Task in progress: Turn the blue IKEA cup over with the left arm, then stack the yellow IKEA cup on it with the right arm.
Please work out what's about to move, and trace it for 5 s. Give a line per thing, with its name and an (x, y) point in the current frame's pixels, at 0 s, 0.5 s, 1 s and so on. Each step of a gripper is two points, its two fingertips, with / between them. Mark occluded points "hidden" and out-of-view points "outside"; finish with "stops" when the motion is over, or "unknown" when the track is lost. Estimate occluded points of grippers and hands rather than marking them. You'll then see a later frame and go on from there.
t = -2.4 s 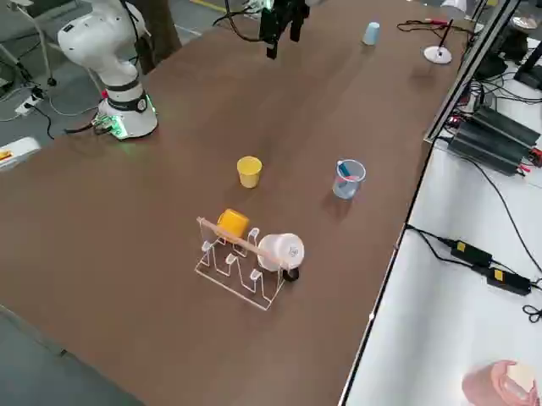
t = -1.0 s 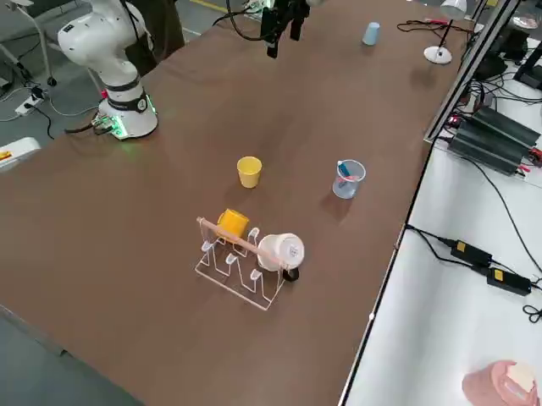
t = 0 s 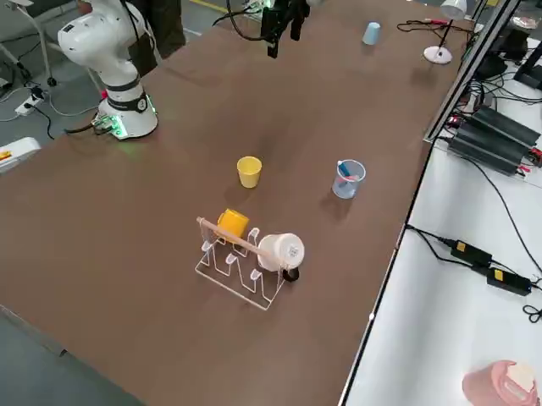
light blue cup: (371, 34) (371, 34) (371, 34) (371, 34) (371, 34) (371, 34) (371, 34) (373, 32) (379, 26) (384, 21) (386, 15)
right gripper: outside outside outside (370, 19)/(387, 26) (366, 25)/(384, 32) (362, 32)/(381, 38) (362, 34)/(380, 41) (364, 33)/(381, 39) (370, 26)/(386, 32) (376, 18)/(391, 25) (378, 13)/(393, 19)

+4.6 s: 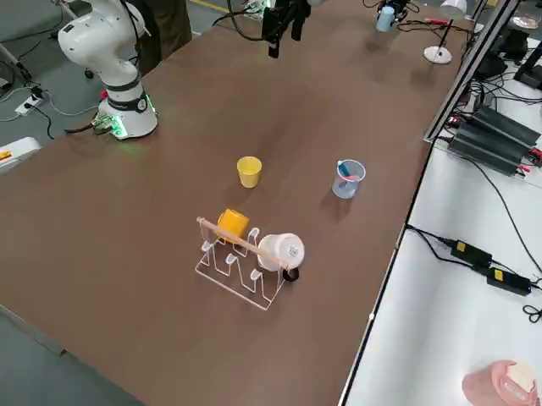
light blue cup: (385, 19) (386, 13) (386, 13) (386, 16) (378, 22) (361, 33) (348, 44) (336, 55) (331, 62) (327, 69) (322, 76)
right gripper: (378, 17)/(392, 24) (378, 11)/(393, 18) (378, 10)/(393, 17) (377, 11)/(394, 20) (370, 16)/(388, 25) (353, 25)/(371, 35) (346, 37)/(358, 47) (339, 49)/(346, 58) (333, 56)/(340, 65) (327, 64)/(334, 72) (322, 71)/(329, 79)

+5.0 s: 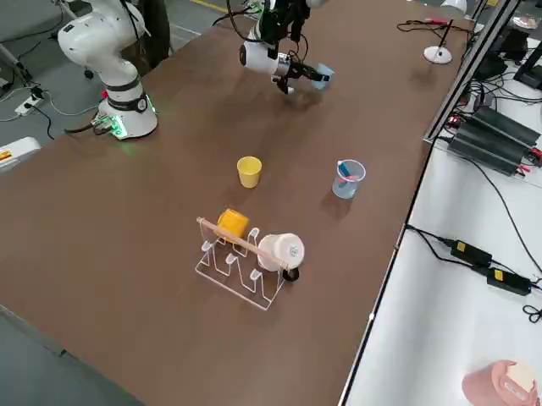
left gripper: (273, 58)/(295, 41) (272, 58)/(295, 41) (272, 58)/(295, 41) (272, 58)/(295, 42) (271, 59)/(294, 42) (271, 59)/(294, 42) (268, 72)/(289, 54) (265, 84)/(285, 65) (263, 96)/(280, 76) (261, 123)/(276, 101) (249, 137)/(265, 115)
right gripper: (322, 71)/(329, 79) (322, 72)/(329, 80) (323, 72)/(329, 80) (325, 68)/(330, 76) (330, 46)/(336, 54) (335, 23)/(342, 32) outside outside outside outside outside

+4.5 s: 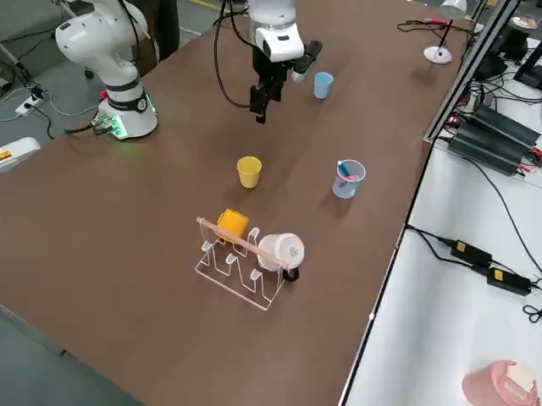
yellow cup: (249, 172) (249, 172) (249, 172) (249, 172) (249, 172) (249, 172) (249, 172) (249, 172) (251, 172) (253, 172) (261, 167)
left gripper: (261, 123)/(276, 101) (249, 137)/(265, 115) (238, 151)/(254, 130) (233, 162)/(250, 142) (235, 171)/(250, 151) (237, 177)/(251, 157) (238, 182)/(252, 162) (240, 186)/(253, 167) (242, 187)/(252, 172) (245, 188)/(250, 177) (252, 180)/(256, 172)

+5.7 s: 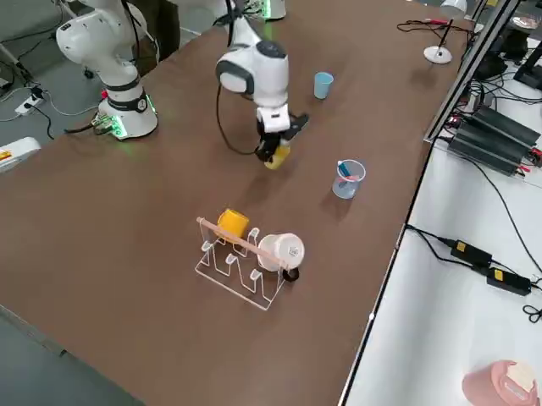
yellow cup: (277, 153) (297, 119) (318, 85) (331, 66) (333, 72) (333, 73) (331, 72) (330, 70) (327, 74) (324, 79) (324, 80)
left gripper: (268, 162)/(272, 156) (289, 126)/(292, 121) (310, 91)/(313, 86) (323, 71)/(326, 67) (324, 75)/(328, 71) (324, 76)/(328, 72) (323, 75)/(326, 71) (321, 74)/(325, 70) (320, 76)/(327, 70) (318, 78)/(330, 72) (318, 79)/(333, 72)

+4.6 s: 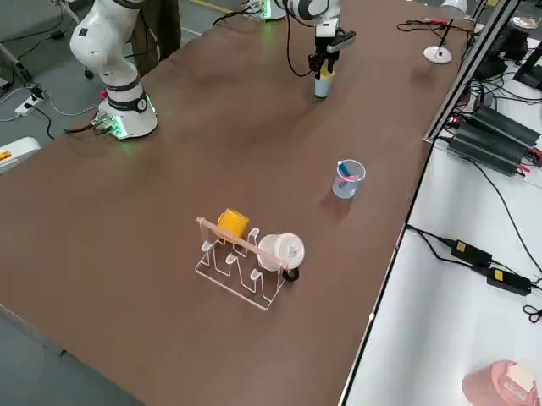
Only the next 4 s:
left gripper: (318, 79)/(330, 72) (319, 80)/(334, 72) (319, 83)/(337, 74) (319, 98)/(335, 87) (319, 112)/(332, 99) (310, 117)/(324, 101) (287, 106)/(305, 87) (275, 99)/(297, 80) (268, 95)/(293, 77)

